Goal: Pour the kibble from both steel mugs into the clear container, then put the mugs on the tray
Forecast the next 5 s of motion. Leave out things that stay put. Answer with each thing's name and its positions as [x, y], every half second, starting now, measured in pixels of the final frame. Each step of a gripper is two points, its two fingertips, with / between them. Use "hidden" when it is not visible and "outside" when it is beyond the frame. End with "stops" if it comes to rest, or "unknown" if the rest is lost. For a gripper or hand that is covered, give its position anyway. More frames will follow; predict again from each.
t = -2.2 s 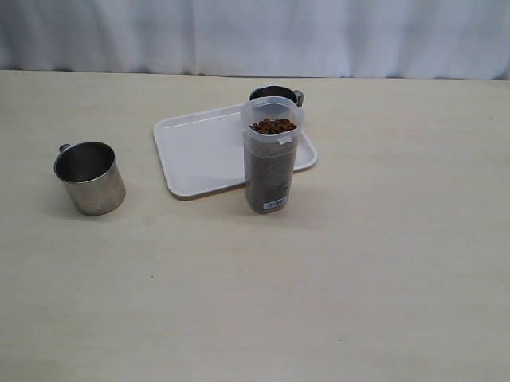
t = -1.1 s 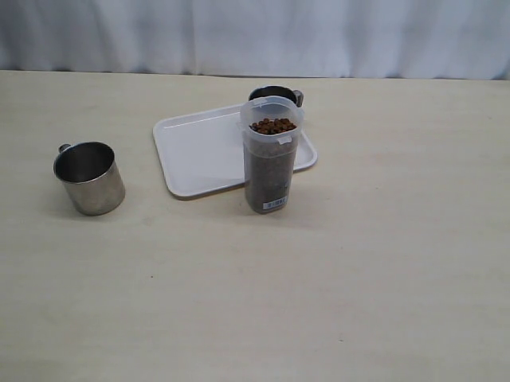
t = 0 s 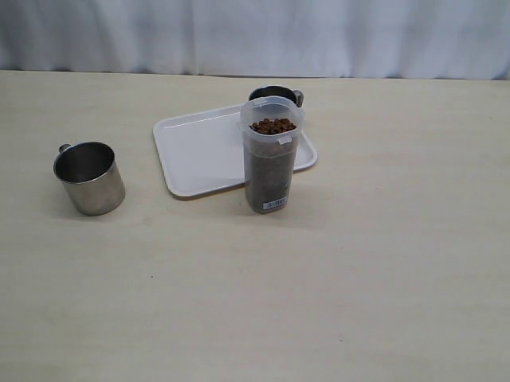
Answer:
robot's left gripper: outside outside outside [35, 210]/[81, 231] [57, 173]/[102, 196] [37, 169]/[88, 189] [39, 190]/[88, 207] [28, 192]/[76, 210] [58, 181]/[100, 200] [80, 167]/[119, 187] [78, 168]/[112, 183]

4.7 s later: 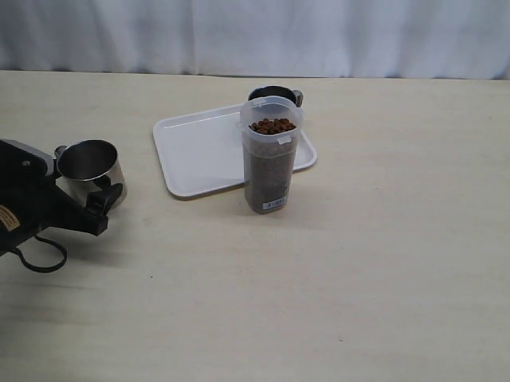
steel mug: [92, 175] [89, 164] [155, 105] [192, 126] [207, 129] stops
robot's left gripper: [80, 168]/[118, 187] [78, 156]/[113, 173] [143, 96]/[171, 116] [185, 116]/[210, 133] [201, 121]/[226, 139] [175, 135]/[204, 157] [97, 113]/[134, 133] [57, 114]/[102, 119] [62, 145]/[62, 145] [28, 192]/[28, 192] outside

